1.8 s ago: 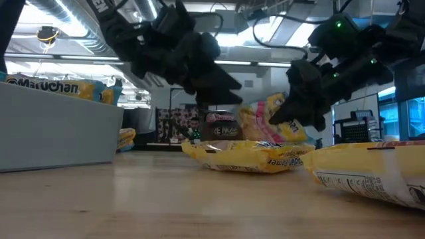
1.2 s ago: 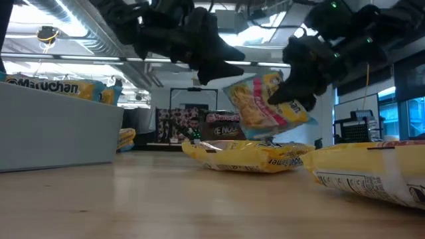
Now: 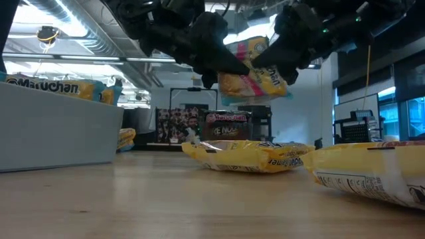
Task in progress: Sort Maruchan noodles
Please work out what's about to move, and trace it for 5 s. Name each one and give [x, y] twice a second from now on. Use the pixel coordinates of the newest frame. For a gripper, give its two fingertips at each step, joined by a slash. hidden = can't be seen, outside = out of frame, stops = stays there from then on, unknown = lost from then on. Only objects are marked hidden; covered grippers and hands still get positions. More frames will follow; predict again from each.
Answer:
yellow and blue noodle packet with pink stripe: [252, 72] [247, 54] [241, 37] [240, 32] [237, 57] [228, 78] [212, 83] [202, 80] [193, 77] [174, 62] [55, 32]
robot's left gripper: [248, 79]/[249, 72] [237, 68]/[237, 61] [236, 43]/[237, 36] [236, 39]/[237, 31] [229, 54]/[230, 42] [206, 45]/[205, 34] [220, 59]/[218, 49] [222, 78]/[220, 69] [220, 81]/[219, 77] [186, 55]/[184, 51] [73, 0]/outside
robot's right gripper: [251, 64]/[251, 77] [284, 66]/[280, 81] [246, 48]/[245, 64] [233, 39]/[234, 47] [234, 49]/[234, 53] [240, 88]/[240, 90] [221, 93]/[222, 95] [217, 90]/[218, 92] [216, 89]/[217, 92] [244, 72]/[240, 86] [222, 40]/[224, 64]

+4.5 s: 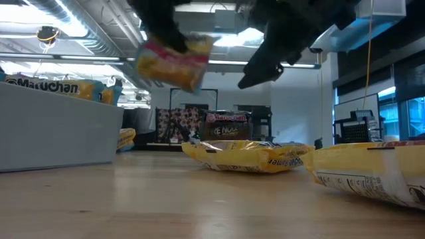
yellow and blue noodle packet with pink stripe: [174, 62] [55, 32] [8, 33] [34, 63] [58, 89] [62, 107] [63, 116] stops
white plastic bin: [46, 127] [46, 127] [46, 127] [49, 127] [55, 128] [62, 130] stops
robot's left gripper: [186, 55]/[184, 51] [73, 0]/outside [14, 33]/outside [53, 70]/[36, 65] [86, 101]/[75, 99] [93, 110]/[74, 111] [103, 91]/[87, 93] [136, 37]/[127, 32] [136, 71]/[142, 71] [111, 108]/[120, 113] [123, 134]/[131, 136]
robot's right gripper: [244, 72]/[240, 86] [222, 40]/[224, 64] [199, 20]/[206, 56] [198, 24]/[207, 57] [198, 27]/[206, 59] [197, 39]/[205, 70] [196, 37]/[205, 69] [198, 39]/[205, 60] [233, 57]/[237, 64] [272, 115]/[274, 115] [276, 122]/[277, 123]

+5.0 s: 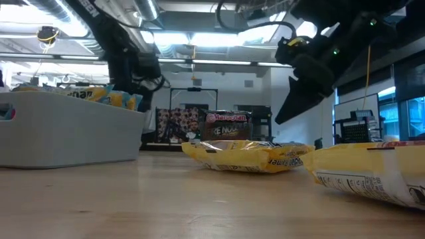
yellow and blue beef noodle packet with red stripe: hidden hidden [129, 146] [154, 147] [167, 149] [178, 150] [188, 150] [195, 150] [225, 150] [231, 150] [233, 150]
yellow ramen packet: [248, 156] [248, 156] [248, 156] [248, 156] [248, 156] [248, 156] [248, 156] [248, 156] [250, 157] [253, 157] [264, 157]
robot's left gripper: [123, 134]/[131, 136] [112, 122]/[121, 127] [125, 141]/[133, 146] [169, 145]/[174, 144] [186, 144]/[189, 142] [233, 132]/[236, 126] [190, 125]/[189, 124] [198, 140]/[198, 140] [242, 145]/[249, 143] [199, 127]/[201, 129] [207, 158]/[209, 156]
robot's right gripper: [276, 122]/[277, 123] [271, 118]/[271, 118] [271, 118]/[272, 119] [255, 101]/[256, 102] [255, 102]/[255, 103] [264, 115]/[274, 123] [259, 114]/[274, 130] [256, 129]/[271, 147] [259, 142]/[277, 156] [267, 137]/[282, 153] [249, 144]/[265, 159]

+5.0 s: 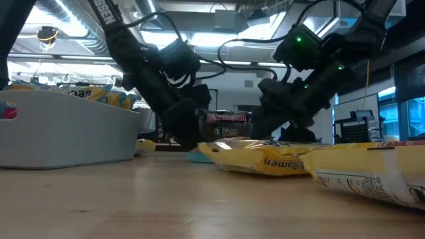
yellow and blue beef noodle packet with red stripe: [233, 150] [248, 151] [248, 151] [250, 145] [253, 139] [252, 132] [243, 119] [234, 107] [227, 101] [217, 97] [160, 76]
robot's left gripper: [207, 158]/[209, 156] [211, 152]/[213, 150] [219, 141]/[221, 138] [223, 155]/[226, 155] [227, 154]/[230, 154] [224, 150]/[229, 151] [225, 103]/[229, 99] [232, 73]/[230, 58] [242, 81]/[242, 66] [235, 92]/[235, 82] [214, 79]/[213, 74]
robot's right gripper: [249, 144]/[265, 159] [269, 131]/[284, 146] [251, 143]/[269, 164] [245, 145]/[262, 167] [238, 141]/[253, 162] [242, 145]/[246, 152] [242, 129]/[244, 135] [236, 121]/[237, 125] [226, 108]/[227, 113] [228, 110]/[229, 115] [251, 90]/[250, 104]

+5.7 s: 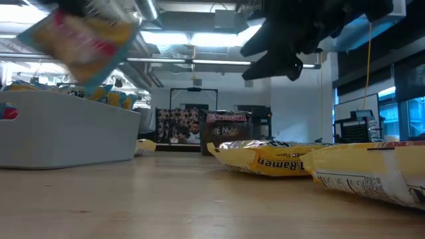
yellow and blue noodle packet with pink stripe: [60, 116] [63, 116] [66, 115] stops
yellow and blue beef noodle packet with red stripe: [80, 48] [73, 67] [67, 86] [61, 105] stops
robot's left gripper: [94, 28]/[84, 17] [71, 64]/[60, 55] [82, 93]/[74, 86] [65, 93]/[45, 79] [70, 87]/[52, 77] [85, 49]/[69, 33] [129, 31]/[110, 7] [198, 93]/[193, 77] [253, 123]/[257, 114] [247, 140]/[251, 134] [233, 146]/[229, 145]
robot's right gripper: [241, 55]/[244, 77] [239, 51]/[244, 74] [240, 53]/[244, 75] [240, 53]/[245, 76] [240, 53]/[245, 76] [239, 51]/[244, 74] [264, 79]/[267, 100] [323, 100]/[315, 118] [355, 145]/[347, 147] [321, 133]/[322, 133] [319, 115]/[336, 138]

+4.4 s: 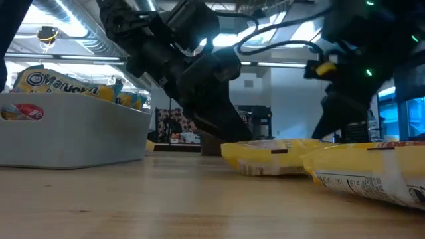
yellow ramen packet: [280, 157] [277, 158] [286, 158] [297, 152] hidden hidden hidden hidden hidden hidden hidden
robot's left gripper: [247, 145]/[251, 140] [238, 141]/[235, 137] [236, 153]/[231, 155] [250, 168]/[247, 170] [246, 166]/[244, 170] [229, 152]/[224, 155] [232, 149]/[228, 151] stops
robot's right gripper: [313, 140]/[314, 139] [321, 114]/[330, 128] [301, 144]/[338, 176] [276, 132]/[307, 164] [275, 129]/[285, 142] [319, 88]/[321, 98] outside outside outside outside outside

